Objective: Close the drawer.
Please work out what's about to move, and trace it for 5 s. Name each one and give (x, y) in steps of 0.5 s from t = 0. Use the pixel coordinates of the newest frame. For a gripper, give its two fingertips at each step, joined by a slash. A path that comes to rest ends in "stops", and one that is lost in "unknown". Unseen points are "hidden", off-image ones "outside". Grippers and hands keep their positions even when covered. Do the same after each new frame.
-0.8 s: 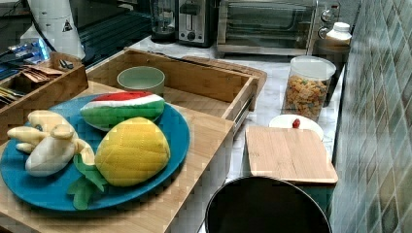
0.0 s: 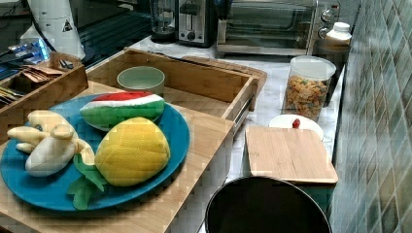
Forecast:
wooden drawer: (175, 92) (175, 92) (175, 92) (175, 92) (175, 92) (171, 96) (167, 100) (164, 104) hidden hidden hidden
light green bowl: (141, 82) (141, 82) (141, 82) (141, 82) (141, 82) (136, 86) (132, 89) (128, 92) hidden hidden hidden
black robot gripper: (220, 19)/(223, 17) (223, 24)/(226, 22) (227, 28)/(230, 26) (224, 40)/(227, 38) (214, 59)/(218, 56) (210, 67)/(213, 64) (207, 76)/(209, 73) (201, 85)/(204, 81) (188, 96)/(191, 93) (176, 108)/(179, 104) (173, 110)/(176, 106)

